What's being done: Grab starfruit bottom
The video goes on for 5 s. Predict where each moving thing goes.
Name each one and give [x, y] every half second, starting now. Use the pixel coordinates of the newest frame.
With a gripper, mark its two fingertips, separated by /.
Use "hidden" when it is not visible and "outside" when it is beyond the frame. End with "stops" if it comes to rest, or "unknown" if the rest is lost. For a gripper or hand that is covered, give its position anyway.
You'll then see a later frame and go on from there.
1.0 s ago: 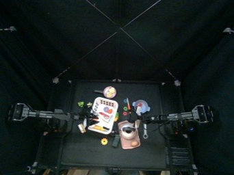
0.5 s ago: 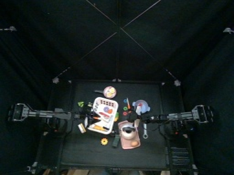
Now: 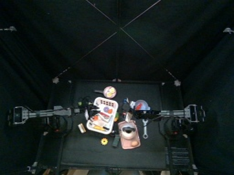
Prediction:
left gripper: [101, 111]/[100, 108] [97, 110]/[95, 107] [88, 111]/[85, 106] [80, 110]/[74, 106] [80, 111]/[72, 107] [87, 111]/[79, 105] [89, 109]/[83, 104] [91, 108]/[86, 103] [91, 106]/[87, 103] [91, 105]/[87, 103] [91, 103]/[87, 101]
right gripper: [121, 110]/[122, 107] [121, 109]/[122, 106] [120, 110]/[122, 107] [120, 110]/[122, 108] [119, 110]/[121, 107] [117, 111]/[118, 108] stops

